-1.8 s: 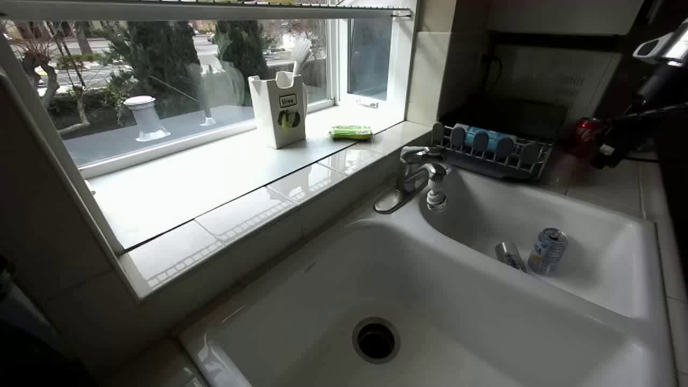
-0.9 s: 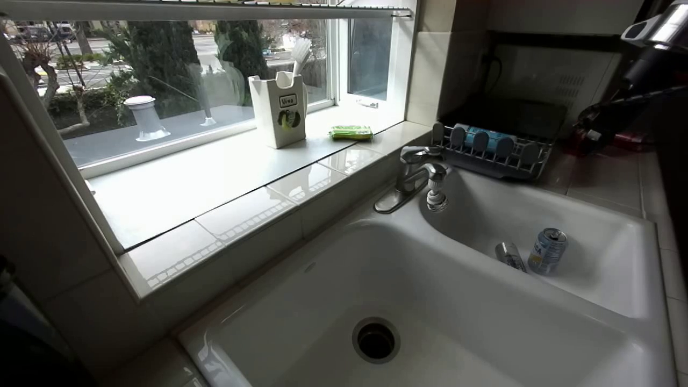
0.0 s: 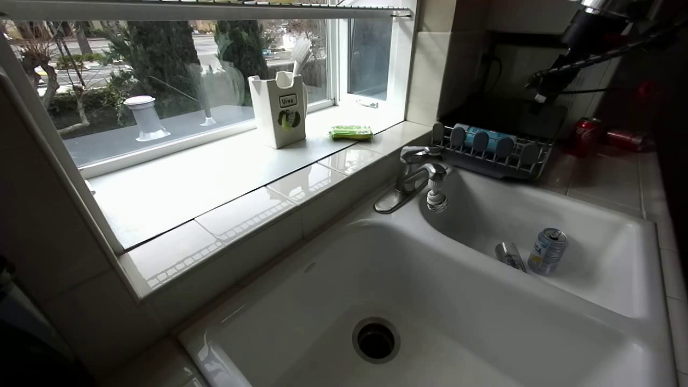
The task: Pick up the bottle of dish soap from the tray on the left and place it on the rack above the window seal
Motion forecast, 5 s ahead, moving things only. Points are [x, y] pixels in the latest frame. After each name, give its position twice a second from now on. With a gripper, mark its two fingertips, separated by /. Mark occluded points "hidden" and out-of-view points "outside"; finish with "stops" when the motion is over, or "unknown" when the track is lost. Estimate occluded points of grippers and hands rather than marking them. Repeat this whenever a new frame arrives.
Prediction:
black robot gripper: [532, 113]/[544, 110] [513, 104]/[525, 101] [501, 106]/[513, 101] [490, 108]/[502, 103] [478, 111]/[491, 104] [476, 117]/[489, 109] [471, 122]/[484, 113] [466, 127]/[479, 117] [461, 132]/[474, 121] [461, 134]/[473, 123] [460, 137]/[471, 126]

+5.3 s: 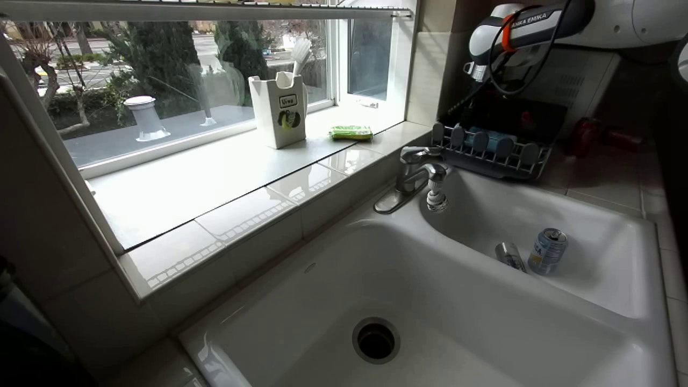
white dish soap bottle with blue label: [482, 139] [482, 136] [483, 129] [480, 111] [469, 97] [459, 92] [450, 84] [441, 74] [423, 43] [402, 7] [394, 0]
black robot gripper: [461, 137]/[469, 127] [462, 134]/[469, 124] [463, 127]/[470, 117] [460, 109]/[467, 99] [448, 92]/[455, 82] [442, 83]/[448, 74] [436, 74]/[442, 64] [429, 64]/[435, 55] outside outside outside

